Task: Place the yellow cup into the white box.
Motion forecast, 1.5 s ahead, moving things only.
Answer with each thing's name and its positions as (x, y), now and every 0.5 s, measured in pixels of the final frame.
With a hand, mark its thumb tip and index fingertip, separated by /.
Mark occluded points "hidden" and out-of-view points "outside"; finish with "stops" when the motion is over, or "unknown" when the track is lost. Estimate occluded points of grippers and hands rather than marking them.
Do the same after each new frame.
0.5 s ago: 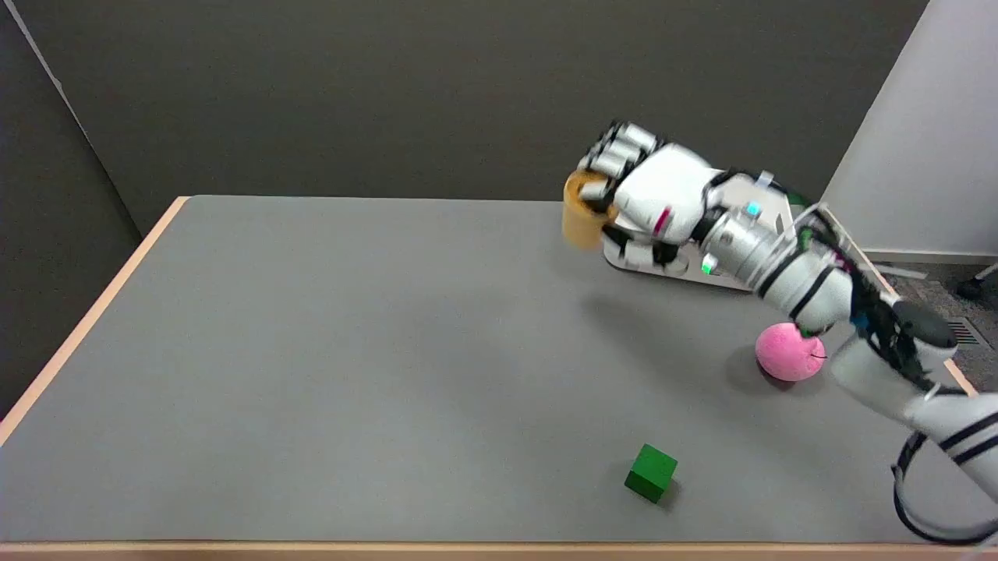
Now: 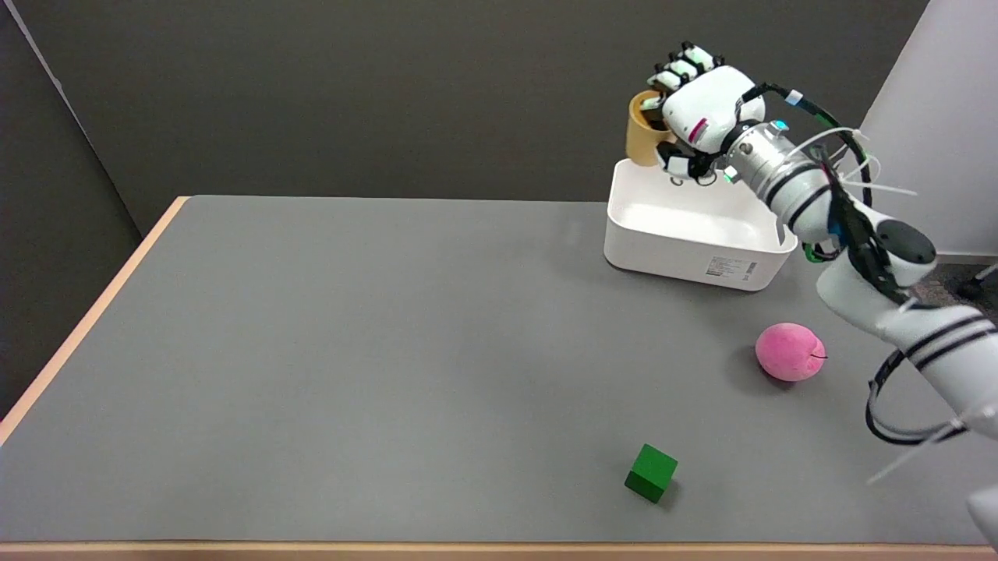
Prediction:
yellow cup: (649, 129) (697, 161) (729, 201) (742, 229)
white five-fingered robot hand: (660, 148)/(644, 108) (704, 173)/(688, 135) (711, 197)/(704, 145) (689, 206)/(696, 128)

